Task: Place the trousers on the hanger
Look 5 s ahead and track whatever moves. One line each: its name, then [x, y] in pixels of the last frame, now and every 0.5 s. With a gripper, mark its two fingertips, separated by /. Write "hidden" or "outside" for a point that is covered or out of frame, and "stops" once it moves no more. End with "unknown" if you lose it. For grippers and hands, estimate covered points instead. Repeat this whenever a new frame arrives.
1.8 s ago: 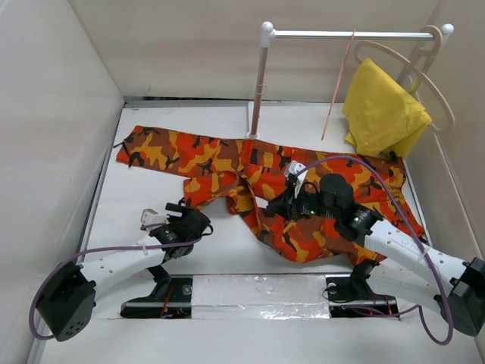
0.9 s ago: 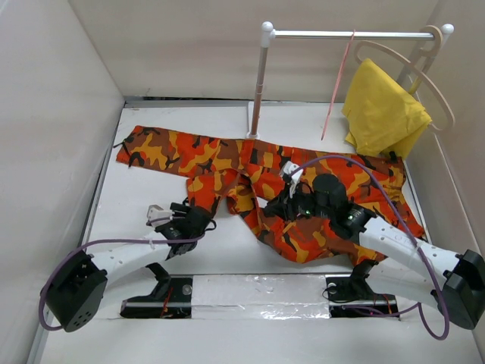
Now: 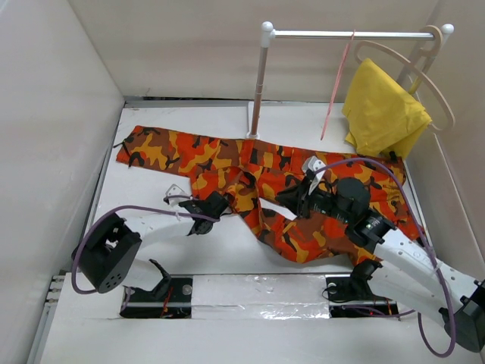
orange camouflage trousers: [285, 186] [285, 187] [273, 194] [265, 197] [265, 197] [265, 195] [259, 187] [260, 187] [263, 189] stops
robot's left gripper: [197, 217]/[200, 214] [183, 179]/[185, 176] [85, 184]/[86, 181] [78, 202]/[80, 199] [93, 196]/[95, 194] [93, 196]/[95, 194] [52, 211]/[54, 209] [59, 213]/[61, 210] [91, 197]/[93, 195] [102, 191]/[104, 190] [110, 189]/[112, 187]
robot's right gripper: [274, 197]/[276, 194] [281, 201]/[284, 197] [296, 207]/[307, 203] [329, 199]/[350, 204] [373, 202]/[391, 217] [374, 195]/[374, 195] [386, 172]/[386, 172] [385, 167]/[396, 177] [379, 194]/[390, 204] [371, 207]/[379, 214] [379, 211]/[392, 226]

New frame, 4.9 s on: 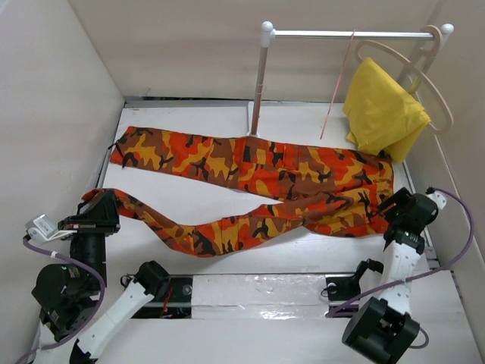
orange camouflage trousers: [264, 190] [264, 190] [267, 190] [276, 198] [279, 198] [256, 182] [257, 179] [260, 173] [265, 170] stops
robot's left gripper: [109, 189]/[112, 188] [110, 188]/[113, 187] [108, 188]/[110, 187] [84, 187]/[86, 186] [151, 146]/[154, 144] [93, 159]/[95, 156] [95, 149]/[96, 147] [106, 129]/[108, 127] [116, 123]/[118, 121] [117, 129]/[128, 121] [121, 164]/[136, 151]
robot's right gripper: [384, 202]/[399, 217] [373, 222]/[382, 237] [401, 214]/[401, 214] [424, 203]/[424, 203] [400, 195]/[400, 195] [394, 182]/[394, 182] [397, 180]/[397, 180] [401, 164]/[401, 164] [391, 159]/[391, 159] [391, 146]/[399, 157] [379, 158]/[392, 175]

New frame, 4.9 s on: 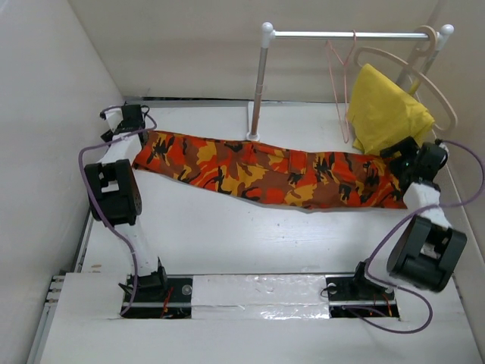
orange camouflage trousers: [268, 171] [268, 172] [269, 174] [266, 183] [257, 194] [251, 194] [237, 191] [244, 191] [285, 207] [272, 213] [238, 225]
robot's left gripper: [119, 155]/[132, 144] [133, 173]/[147, 160] [143, 168]/[144, 167] [130, 179]/[132, 178] [122, 177]/[133, 167] [221, 163]/[223, 163] [235, 211]/[237, 210] [262, 225]/[264, 225] [313, 234]/[317, 236] [220, 166]/[228, 164] [155, 164]/[162, 162]
robot's right gripper: [383, 151]/[395, 168] [370, 190]/[381, 208] [374, 196]/[374, 196] [380, 204]/[380, 204] [374, 209]/[387, 227] [379, 204]/[379, 204] [324, 177]/[324, 177] [323, 160]/[323, 160] [337, 146]/[337, 146] [286, 143]/[286, 143] [172, 181]/[177, 176]

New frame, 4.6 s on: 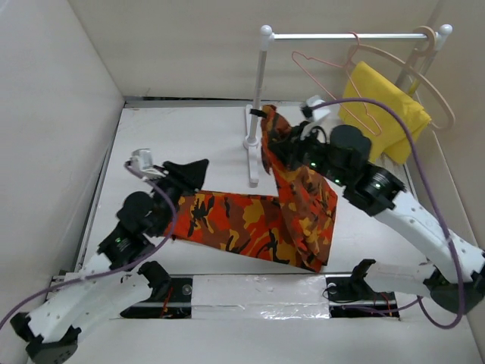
orange camouflage trousers: [269, 214] [230, 227] [226, 225] stops
pink wire hanger: [341, 83] [343, 82] [341, 83] [342, 82] [340, 83] [339, 68] [334, 125] [312, 161] [308, 164] [305, 173] [296, 187]
robot's left gripper: [201, 161]/[209, 159] [147, 168]/[154, 166] [180, 179]/[186, 177] [247, 189]/[249, 189] [254, 188]/[256, 189] [245, 184]/[259, 190] [256, 175]/[271, 180] [300, 149]/[317, 154] [302, 142]/[316, 145] [307, 146]/[310, 146] [288, 173]/[291, 173]
robot's right gripper: [266, 144]/[266, 144] [154, 202]/[163, 192] [215, 174]/[215, 174] [365, 89]/[388, 85] [343, 107]/[350, 105] [338, 96]/[338, 96] [329, 147]/[329, 147] [306, 180]/[306, 180] [307, 182]/[307, 182] [300, 189]/[303, 187] [300, 206]/[300, 206]

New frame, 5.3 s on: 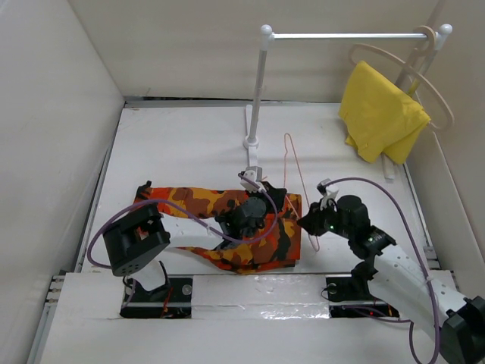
orange camouflage trousers: [226, 225] [226, 225] [226, 225] [224, 225] [245, 220] [264, 215] [270, 214] [271, 215] [278, 211] [280, 209] [279, 200]
pink wire hanger: [296, 192] [297, 215] [296, 229] [296, 231] [276, 229] [258, 227] [252, 225] [254, 222] [264, 207] [267, 202] [271, 192]
robot's left gripper: [283, 190]/[286, 190] [284, 208]/[287, 208] [281, 219]/[284, 219] [280, 219]/[282, 219] [266, 217]/[268, 217] [240, 212]/[242, 212] [243, 210]/[245, 210] [251, 204]/[254, 204] [259, 183]/[262, 184] [267, 175]/[270, 175] [267, 172]/[270, 173]
robot's right gripper: [297, 220]/[300, 219] [302, 211]/[302, 211] [292, 226]/[304, 223] [293, 225]/[293, 225] [312, 204]/[312, 204] [341, 194]/[341, 194] [337, 190]/[337, 190] [323, 191]/[343, 190] [290, 205]/[293, 202] [251, 223]/[258, 215] [254, 209]/[254, 209]

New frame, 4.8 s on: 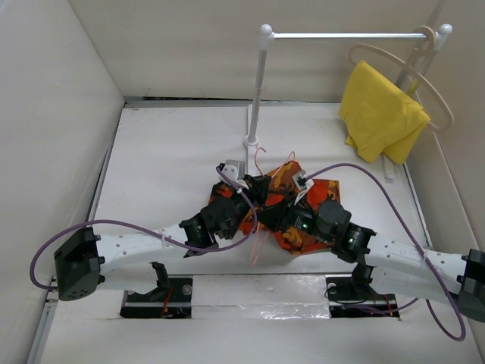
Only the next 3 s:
orange camouflage trousers: [280, 208] [279, 191] [286, 171] [320, 130] [317, 116] [313, 118] [312, 124]
pink wire hanger: [268, 199] [276, 179] [290, 150] [323, 95] [324, 79] [324, 83] [322, 88]
robot's left gripper: [267, 175]/[270, 175] [270, 164]/[279, 166] [230, 148]/[252, 154] [214, 171]/[236, 173] stops
robot's right gripper: [253, 212]/[255, 210] [256, 201]/[256, 201] [276, 161]/[276, 161] [303, 103]/[303, 103] [313, 79]/[313, 79] [312, 91]/[313, 93] [324, 93]/[337, 91]

